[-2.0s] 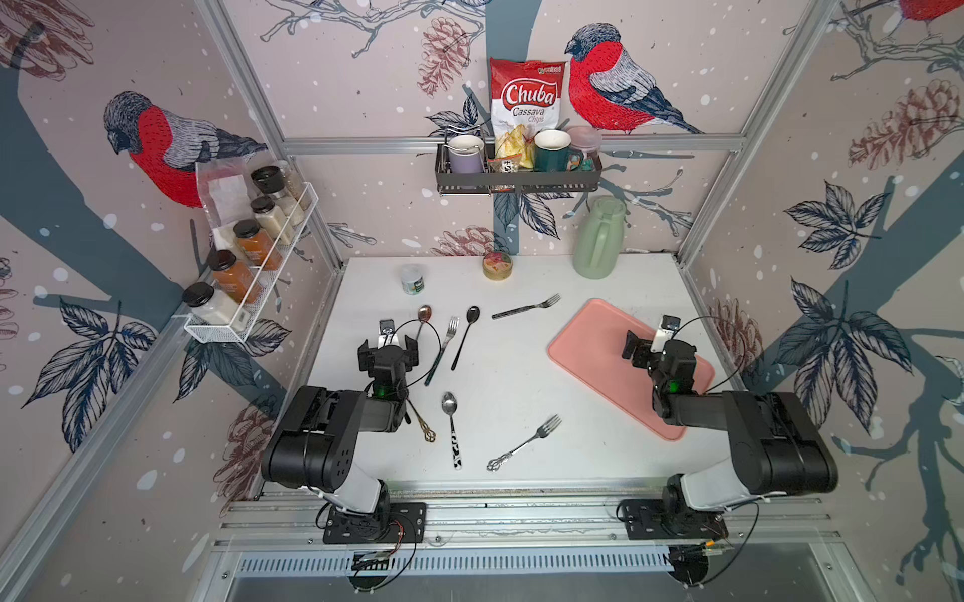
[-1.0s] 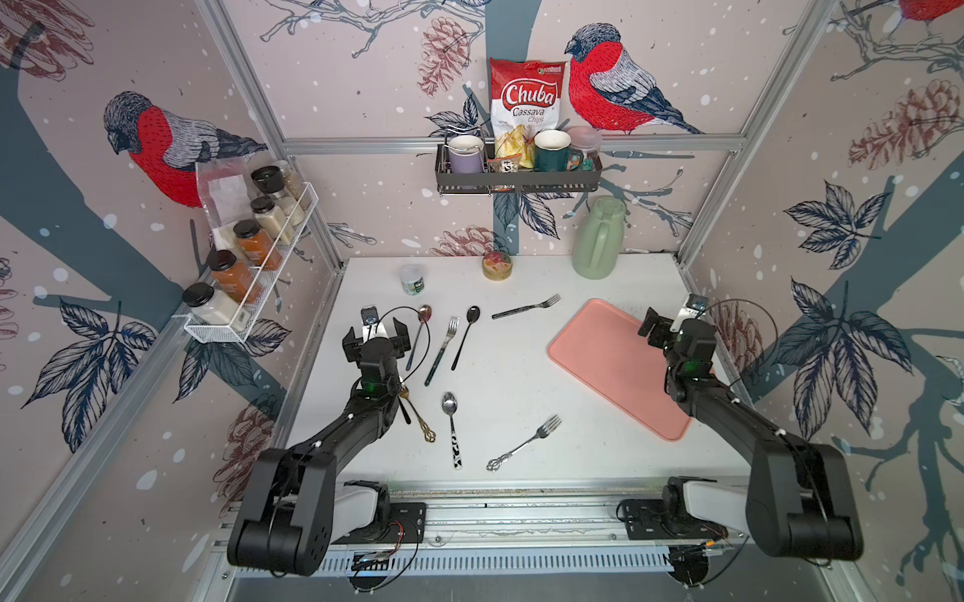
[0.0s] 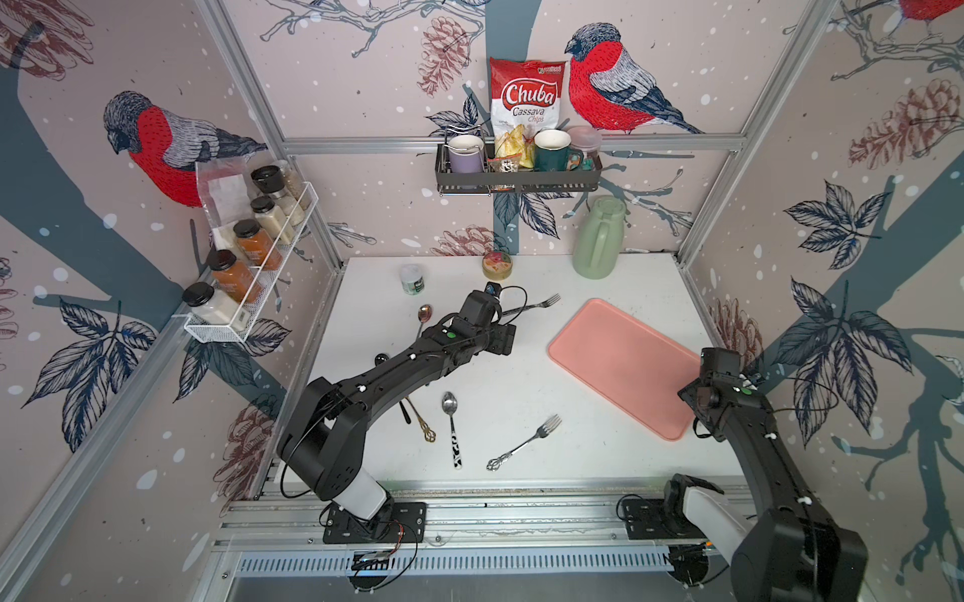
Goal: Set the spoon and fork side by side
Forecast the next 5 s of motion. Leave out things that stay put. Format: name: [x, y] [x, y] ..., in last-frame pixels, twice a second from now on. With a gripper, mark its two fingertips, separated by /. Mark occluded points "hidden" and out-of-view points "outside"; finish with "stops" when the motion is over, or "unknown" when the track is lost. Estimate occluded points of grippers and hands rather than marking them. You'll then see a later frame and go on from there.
pink tray: [630, 369] [630, 369] [629, 367] [628, 356] [624, 355] [625, 359] [608, 368] [575, 359] [558, 367] stops
robot's left gripper: [484, 325]/[513, 333] [484, 329]/[517, 339] [496, 319]/[528, 329] [528, 329]/[552, 338] [540, 325]/[558, 333] [547, 341]/[548, 341] [527, 368]/[528, 368] [498, 383]/[499, 383] [479, 389]/[483, 389] [439, 406]/[463, 408] [489, 435]/[505, 444]
robot's right gripper: [695, 398]/[720, 426] [700, 407]/[719, 424] [696, 406]/[707, 415] [690, 395]/[692, 396] [686, 389]/[687, 389] [677, 380]/[695, 387] [669, 384]/[696, 404] [644, 376]/[673, 395] [628, 357]/[658, 374] [613, 348]/[645, 363] [598, 352]/[630, 366]

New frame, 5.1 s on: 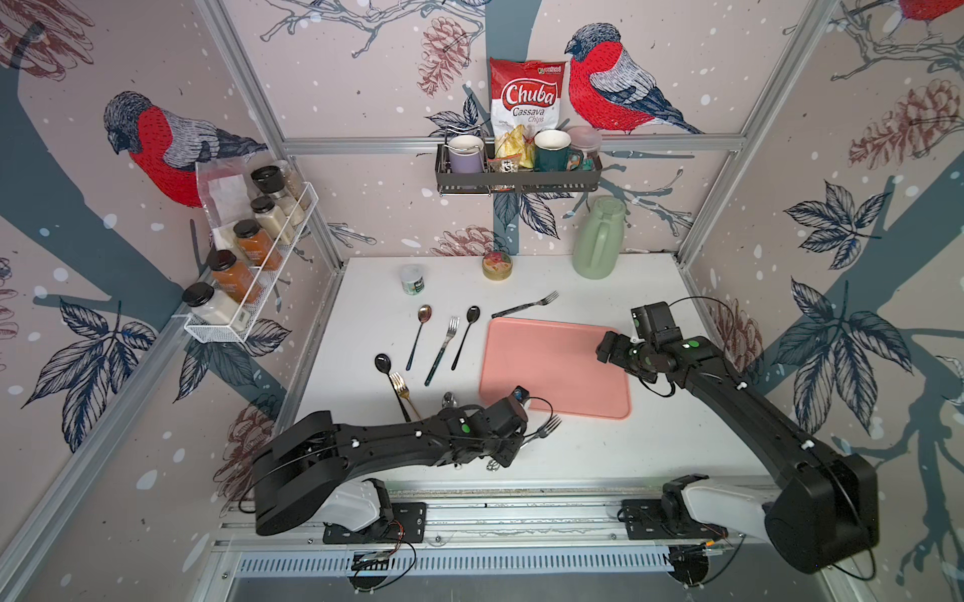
ornate silver fork: [526, 441] [526, 441] [520, 436] [511, 379] [507, 361] [504, 363] [499, 363] [493, 363] stops
robot's left gripper: [504, 433]/[520, 445] [526, 442]/[533, 450] [525, 434]/[526, 435] [512, 359]/[513, 360] [505, 349]/[506, 349] [502, 354]/[503, 354] [497, 353]/[498, 353] [491, 356]/[492, 356] [489, 357]/[489, 357] [477, 356]/[492, 357] [439, 345]/[460, 344]
robot's right gripper: [597, 350]/[629, 365] [597, 348]/[629, 362] [601, 343]/[633, 357] [615, 355]/[651, 370] [612, 362]/[638, 366] [607, 356]/[625, 357] [602, 348]/[616, 348] [590, 345]/[610, 344] [590, 336]/[614, 335] [578, 326]/[603, 325] [528, 358]/[553, 356]

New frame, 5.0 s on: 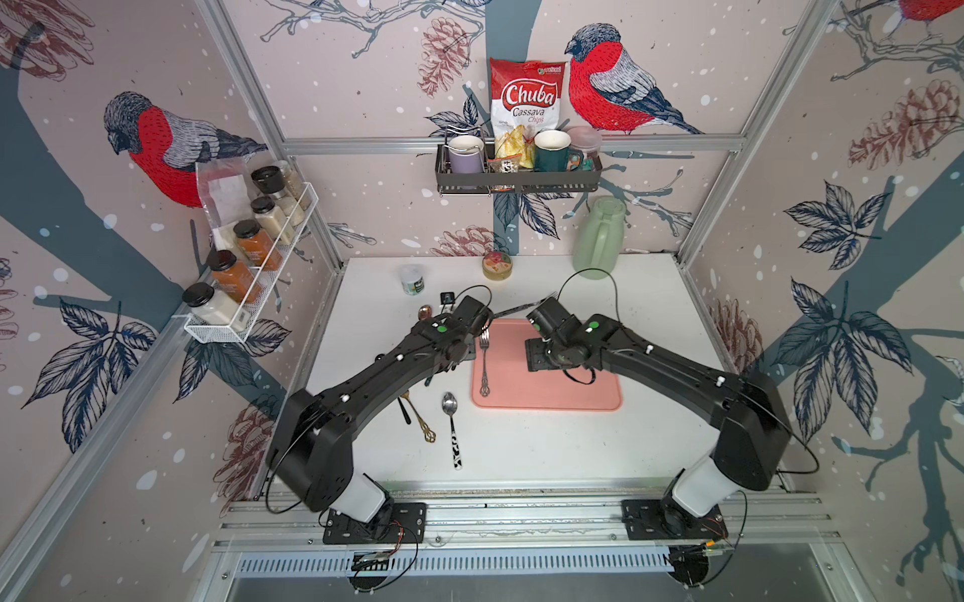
spoon with black-and-white handle: [452, 427] [452, 427] [452, 427] [453, 427] [475, 389] [510, 347] [502, 352] [499, 360] stops
robot's left gripper: [440, 345]/[461, 344] [365, 373]/[388, 362] [354, 377]/[378, 363] [359, 376]/[385, 362] [366, 379]/[394, 365] [378, 376]/[406, 364] [380, 376]/[408, 364] [382, 377]/[409, 366] [383, 376]/[411, 364] [392, 379]/[420, 370] [402, 408]/[415, 403]
robot's right gripper: [528, 358]/[554, 356] [458, 412]/[483, 406] [439, 444]/[461, 436] [452, 447]/[459, 444] [475, 408]/[480, 407] [515, 361]/[520, 361] [499, 369]/[503, 369] [497, 374]/[501, 374] [487, 375]/[505, 374] [504, 354]/[525, 353] [526, 354]/[547, 353]

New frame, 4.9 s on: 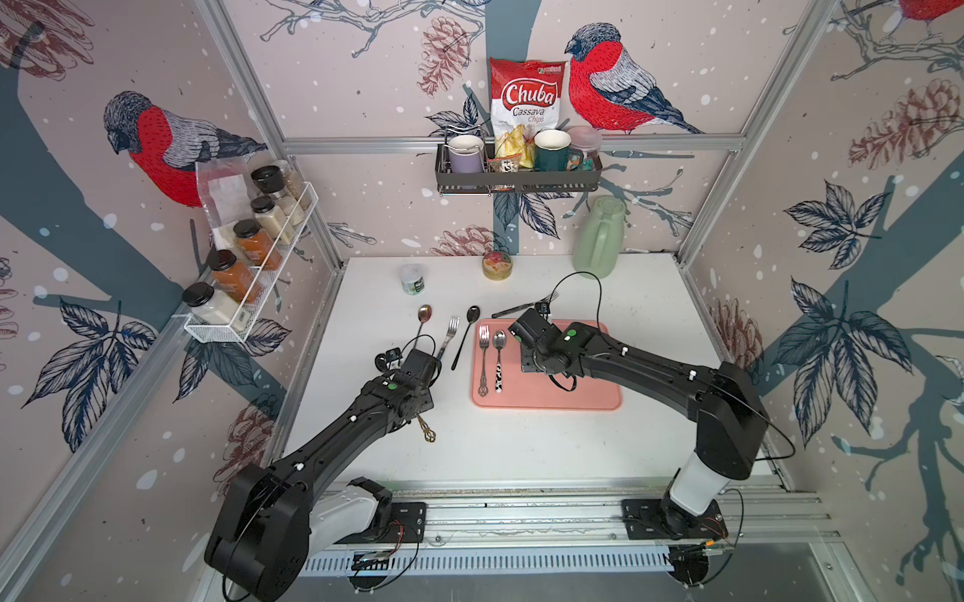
ornate gold fork: [414, 408] [414, 408] [414, 408] [414, 408] [420, 409] [448, 382] [503, 362] [514, 367] stops
robot's left gripper: [403, 402]/[416, 398] [405, 410]/[417, 405] [407, 400]/[417, 396] [410, 407]/[418, 404] [418, 396]/[420, 396] [442, 370]/[443, 370] [513, 344]/[513, 344] [516, 358]/[517, 359] [514, 358]/[516, 358] [471, 343]/[486, 342] [371, 375]/[388, 366]
robot's right gripper: [526, 356]/[548, 355] [526, 355]/[547, 354] [526, 356]/[546, 356] [525, 358]/[546, 357] [525, 359]/[546, 358] [553, 359]/[574, 362] [569, 358]/[589, 364] [573, 357]/[592, 363] [574, 355]/[593, 362] [540, 341]/[561, 345] [443, 360]/[463, 356]

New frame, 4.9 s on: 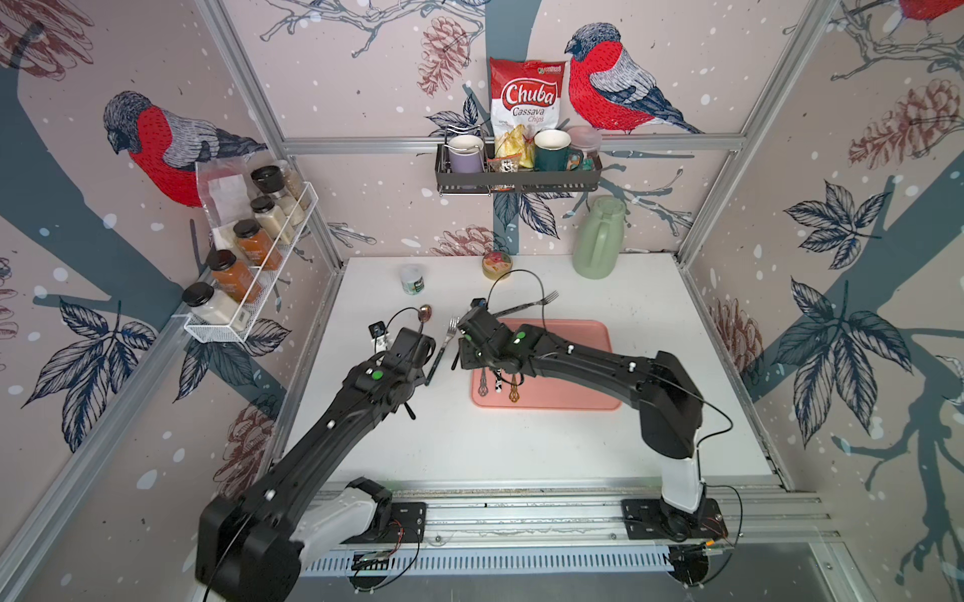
long black spoon: [393, 384] [393, 384] [393, 384] [393, 384] [402, 386] [440, 379] [499, 366] [525, 364] stops
robot's left gripper: [388, 374]/[404, 367] [316, 384]/[336, 371] [325, 387]/[345, 375] [330, 387]/[350, 376] [334, 384]/[354, 374] [337, 384]/[357, 373] [344, 382]/[363, 372] [352, 379]/[371, 370] [355, 379]/[374, 370] [358, 379]/[377, 370] [394, 368]/[415, 363]
robot's right gripper: [460, 352]/[480, 349] [410, 394]/[428, 386] [401, 401]/[418, 391] [394, 400]/[406, 391] [400, 393]/[401, 393] [431, 381]/[432, 380] [511, 354]/[512, 354] [536, 365]/[537, 365] [531, 375]/[532, 375] [526, 375]/[531, 375] [526, 362]/[546, 361]

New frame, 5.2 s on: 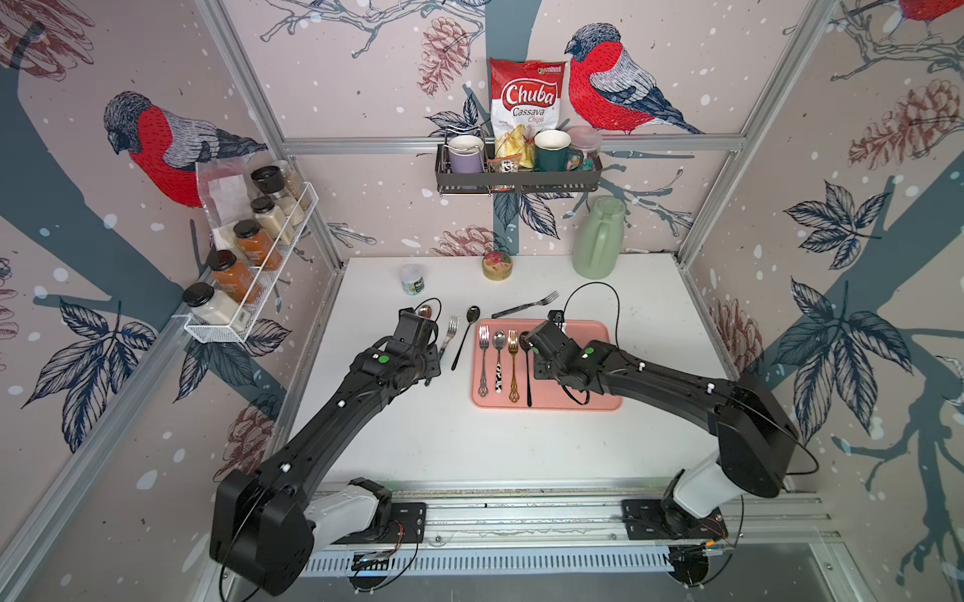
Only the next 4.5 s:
fork with teal handle: [441, 351] [441, 351] [442, 351] [446, 350] [473, 341] [536, 346] [543, 359] stops
robot's left gripper: [413, 362]/[434, 359] [428, 361]/[444, 361] [435, 360]/[445, 360] [436, 359]/[438, 359] [467, 339]/[470, 339] [536, 347]/[538, 347] [542, 364]/[545, 364] [543, 371]/[545, 371] [526, 348]/[543, 349] [438, 340]/[459, 338]
robot's right gripper: [537, 359]/[556, 359] [547, 363]/[564, 363] [548, 362]/[565, 362] [552, 361]/[568, 362] [573, 356]/[589, 361] [589, 352]/[604, 360] [601, 355]/[615, 364] [601, 356]/[615, 365] [590, 345]/[605, 353] [512, 324]/[530, 327]

